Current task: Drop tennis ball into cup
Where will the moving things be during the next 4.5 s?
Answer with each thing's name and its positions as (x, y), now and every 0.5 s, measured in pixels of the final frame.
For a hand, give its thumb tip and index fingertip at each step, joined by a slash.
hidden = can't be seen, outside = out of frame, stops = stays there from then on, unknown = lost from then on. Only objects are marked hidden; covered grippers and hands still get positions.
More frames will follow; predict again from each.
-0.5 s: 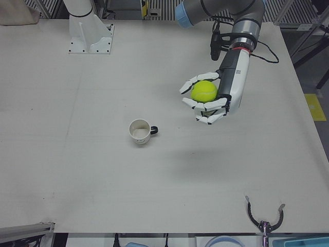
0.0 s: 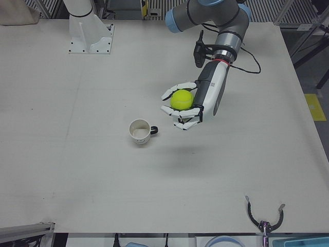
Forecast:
yellow tennis ball: (181, 100) (171, 102) (160, 104) (150, 105) (142, 107) (141, 112) (140, 125) (140, 130) stops
white robot hand: (162, 99)/(161, 107) (154, 101)/(150, 108) (146, 103)/(139, 110) (137, 104)/(129, 111) (130, 105)/(123, 113) (129, 107)/(122, 118) (125, 106)/(123, 137) (138, 104)/(147, 146) (162, 102)/(186, 148) (178, 100)/(213, 150)

